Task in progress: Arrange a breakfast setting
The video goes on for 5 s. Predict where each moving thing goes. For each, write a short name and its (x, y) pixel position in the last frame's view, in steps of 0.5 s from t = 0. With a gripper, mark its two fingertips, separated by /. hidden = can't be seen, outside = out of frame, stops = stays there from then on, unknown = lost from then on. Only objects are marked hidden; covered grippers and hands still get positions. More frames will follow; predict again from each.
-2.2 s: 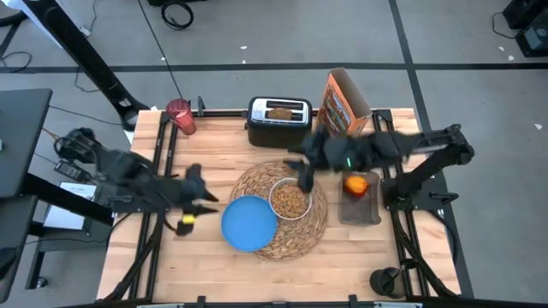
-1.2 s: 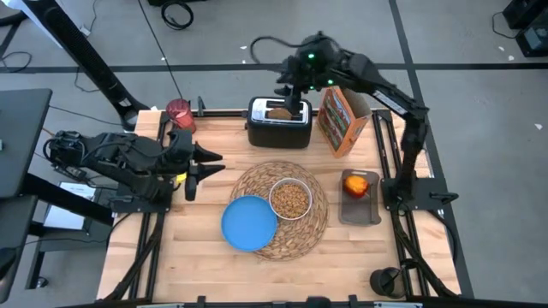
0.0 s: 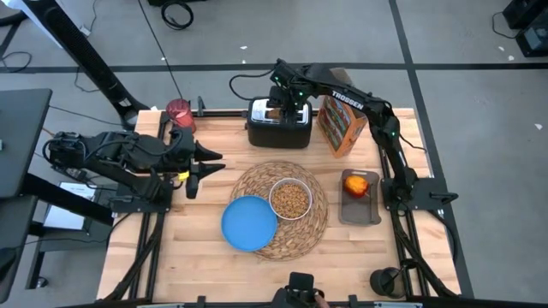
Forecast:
slice of toast: (279, 115) (279, 110) (279, 106) (283, 107) (283, 133) (252, 214) (241, 229) (244, 226) stops
robot's left gripper: (224, 157)/(226, 166) (224, 157)/(226, 166) (224, 157)/(226, 166) (225, 156)/(226, 164) (216, 153)/(218, 162) (201, 153)/(201, 162) (200, 159)/(199, 168) stops
robot's right gripper: (281, 118)/(282, 111) (280, 116)/(281, 114) (280, 111)/(280, 111) (288, 95)/(288, 94) (294, 131)/(294, 129) (263, 219)/(263, 218) (246, 230)/(246, 230) (248, 234)/(248, 233) (248, 228)/(248, 227) (251, 237)/(250, 232) (254, 240)/(251, 232)

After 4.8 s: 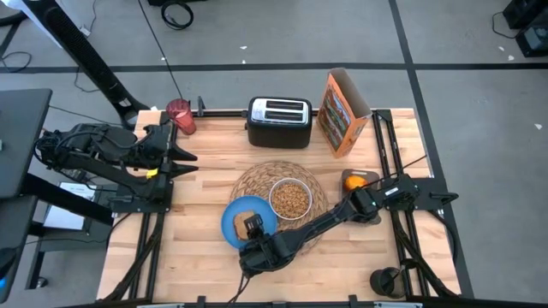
robot's left gripper: (200, 159)/(199, 168) (200, 161)/(200, 169) (200, 167)/(198, 176) (209, 179)/(207, 189) (242, 181)/(242, 190) (258, 172)/(259, 181) (258, 171)/(259, 180) stops
robot's right gripper: (252, 239)/(250, 232) (258, 235)/(257, 224) (305, 222)/(312, 209) (353, 212)/(363, 202) (368, 205)/(376, 196) (364, 200)/(369, 192) (364, 200)/(369, 192) (367, 201)/(370, 193) (365, 201)/(367, 195) (366, 198)/(366, 197) (372, 198)/(373, 197)

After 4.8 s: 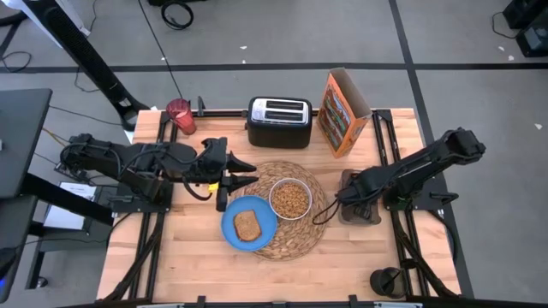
red-yellow apple: hidden (355, 193) (351, 192) (346, 191) (336, 190) (322, 185) (319, 186) (311, 186) (305, 185) (304, 184) (301, 183)
robot's left gripper: (258, 169)/(259, 178) (265, 167)/(266, 178) (282, 170)/(285, 191) (286, 171)/(288, 192) (295, 176)/(297, 199) (308, 176)/(307, 202) (311, 171)/(309, 197) (312, 174)/(306, 199) stops
robot's right gripper: (370, 196)/(370, 196) (372, 201)/(372, 201) (367, 200)/(367, 199) (365, 201)/(365, 200) (349, 204)/(349, 204) (334, 201)/(334, 201) (333, 203)/(333, 203) (321, 201)/(321, 201) (313, 197)/(313, 197) (313, 197)/(313, 196) (318, 190)/(320, 186)

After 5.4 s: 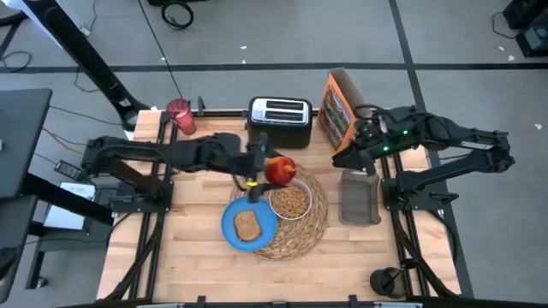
red-yellow apple: (280, 170) (240, 167) (230, 169) (243, 166) (253, 170) (256, 172) (256, 170) (257, 167) (257, 166) stops
robot's left gripper: (291, 161)/(288, 186) (251, 160)/(249, 183) (241, 163)/(238, 184) (251, 160)/(252, 178) (261, 163)/(262, 181) (264, 164)/(266, 181) (264, 163)/(266, 179) (264, 160)/(266, 177) (264, 160)/(266, 176) (264, 154)/(266, 172) (264, 153)/(266, 171)
robot's right gripper: (331, 166)/(330, 161) (311, 182)/(311, 174) (276, 187)/(279, 180) (263, 171)/(269, 165) (257, 169)/(264, 161) (260, 166)/(267, 160) (261, 164)/(266, 158) (257, 163)/(261, 156) (257, 161)/(260, 157) (256, 157)/(259, 151) (257, 155)/(257, 155)

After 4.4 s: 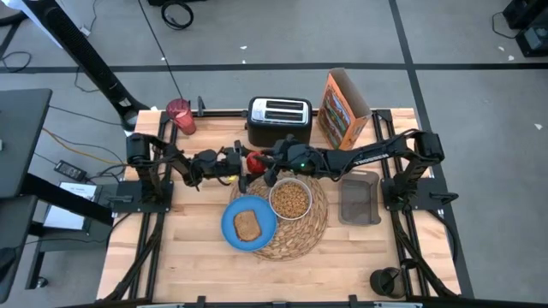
red-yellow apple: (257, 163) (257, 162) (257, 162) (258, 162) (259, 162) (259, 162) (259, 162) (257, 170) (256, 175) stops
robot's left gripper: (264, 155)/(266, 173) (264, 153)/(266, 171) (264, 153)/(267, 172) (264, 155)/(267, 173) (264, 153)/(267, 173) (263, 155)/(266, 175) (258, 161)/(261, 181) (239, 163)/(242, 183) (234, 150)/(236, 172) stops
robot's right gripper: (257, 157)/(260, 151) (257, 156)/(258, 154) (257, 156)/(257, 155) (257, 156)/(258, 156) (257, 156)/(258, 156) (258, 155)/(258, 155) (257, 157)/(257, 156) (256, 162)/(256, 161) (254, 170)/(254, 170) stops

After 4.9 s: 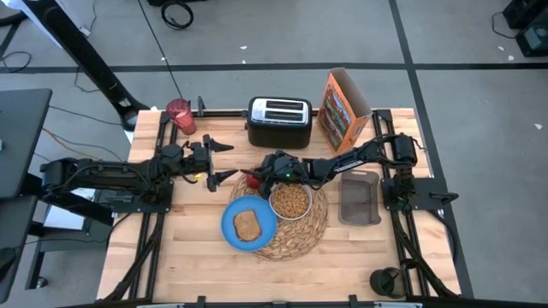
black mesh utensil cup: (387, 282) (387, 282) (387, 282) (387, 282) (387, 282) (387, 282) (387, 282) (382, 287) (376, 291) (371, 294) (369, 294)
black spoon: (395, 275) (395, 275) (395, 275) (395, 275) (395, 275) (395, 275) (395, 275) (390, 279) (386, 283) (382, 285) (368, 276)
robot's left gripper: (235, 148)/(238, 170) (235, 148)/(238, 170) (237, 160)/(236, 183) (245, 179)/(240, 205) (255, 192)/(249, 219) (259, 215)/(252, 242) (269, 223)/(262, 249) stops
robot's right gripper: (252, 174)/(254, 169) (250, 172)/(253, 167) (258, 167)/(260, 162) (301, 214)/(301, 208) (367, 264)/(366, 259) (417, 265)/(419, 254) (413, 265)/(415, 253) (413, 269)/(414, 263) (417, 267)/(417, 267) stops

